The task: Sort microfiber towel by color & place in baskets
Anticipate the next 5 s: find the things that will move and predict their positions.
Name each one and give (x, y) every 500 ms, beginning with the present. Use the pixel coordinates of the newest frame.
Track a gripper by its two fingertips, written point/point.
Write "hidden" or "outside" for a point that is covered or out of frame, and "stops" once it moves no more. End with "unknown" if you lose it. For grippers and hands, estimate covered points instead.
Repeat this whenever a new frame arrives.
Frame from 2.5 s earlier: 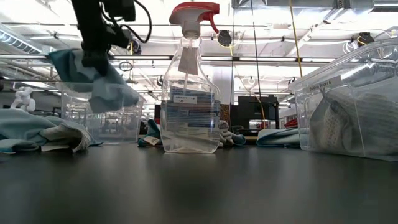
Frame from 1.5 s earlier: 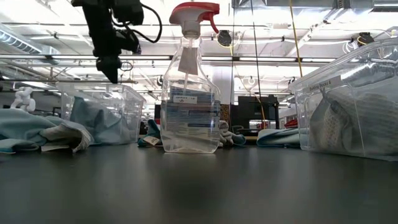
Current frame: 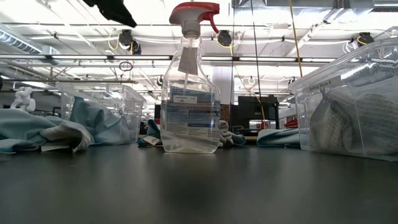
left gripper: (134, 27)/(136, 25) (101, 11)/(123, 10) (92, 8)/(108, 4) (74, 19)/(83, 19) (28, 41)/(36, 40) (1, 54)/(9, 52) outside outside outside outside outside

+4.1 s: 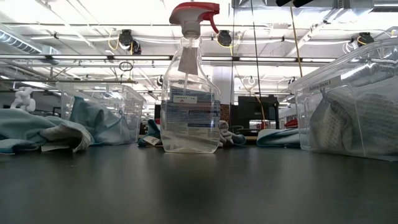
gray waffle towel with tags: hidden hidden (31, 114) (64, 97) (138, 71) (215, 47) (235, 34) (231, 26) (224, 26) (227, 29) (237, 32)

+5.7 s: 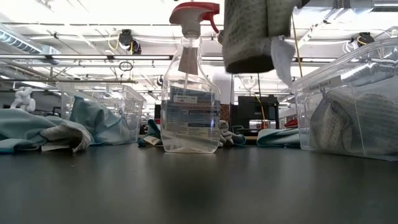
gray waffle towel with tags: (256, 32) (271, 21) (294, 21) (323, 29) (344, 42) (364, 55) (368, 69) (367, 84) (365, 86) stops
left gripper: outside (152, 22)/(162, 19) (135, 42)/(146, 39) (121, 47)/(129, 45) (113, 58)/(121, 57) (104, 69)/(113, 68) (107, 65)/(116, 64) (111, 61)/(119, 60) stops
right gripper: outside outside outside outside outside (369, 7)/(376, 7) (380, 38)/(386, 38) (382, 66)/(388, 66) (378, 71)/(389, 71) (368, 62)/(388, 61) (366, 64)/(386, 63)

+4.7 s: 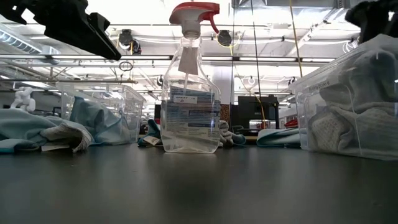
gray waffle towel with tags: (363, 80) (363, 89) (362, 99) (362, 105) (362, 103) stops
left gripper: (112, 60)/(119, 59) (111, 60)/(119, 59) (111, 60)/(119, 59) (111, 59)/(119, 59) (110, 60)/(118, 60) (96, 72)/(106, 70) (50, 92)/(61, 92) (6, 104)/(19, 103) (3, 114)/(22, 111) (4, 118)/(19, 116) (5, 122)/(16, 121)
right gripper: (363, 55)/(387, 54) (368, 70)/(385, 69) (373, 86)/(383, 84) (375, 96)/(382, 94) (360, 77)/(371, 77) (341, 46)/(349, 46) (330, 27)/(334, 27) (326, 22)/(330, 23) (330, 21)/(334, 21) (331, 21)/(336, 22) (333, 21)/(338, 22)

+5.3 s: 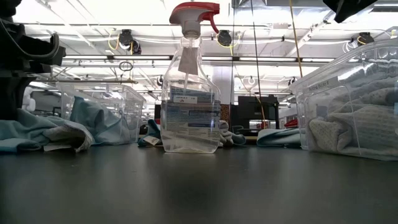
blue microfiber towel: (26, 131) (45, 112) (64, 94) (83, 76) (91, 64) (98, 53) (105, 41) (107, 58) (108, 77) (108, 95) (107, 102)
left gripper: (6, 124)/(14, 124) (32, 86)/(39, 85) (57, 48)/(63, 46) (83, 10)/(88, 7) outside outside outside (111, 12)/(114, 11) (114, 34)/(117, 33) (111, 63)/(114, 61) (111, 76)/(114, 75)
right gripper: (335, 21)/(339, 22) (335, 21)/(339, 22) (335, 21)/(339, 22) (335, 21)/(339, 22) (334, 20)/(339, 22) (334, 19)/(338, 21) (333, 19)/(338, 20) (335, 18)/(340, 19) (341, 19)/(349, 19) (345, 27)/(374, 16) (350, 31)/(383, 18)

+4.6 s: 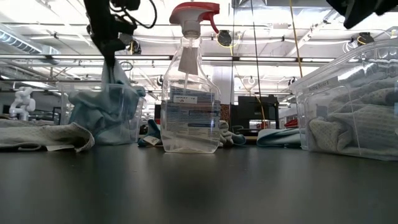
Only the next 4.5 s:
blue microfiber towel: (108, 98) (107, 103) (106, 108) stops
left gripper: (110, 68)/(113, 67) (111, 78)/(114, 77) (114, 95)/(118, 94) (123, 91)/(127, 89) (132, 71)/(135, 69) (137, 51)/(140, 49) (128, 37)/(130, 35) (89, 40)/(92, 39) (22, 91)/(35, 94) (10, 135)/(23, 130)
right gripper: (346, 28)/(379, 15) (351, 32)/(384, 19) (358, 30)/(391, 19) (352, 31)/(379, 26) (342, 30)/(363, 28) (335, 27)/(352, 27) stops

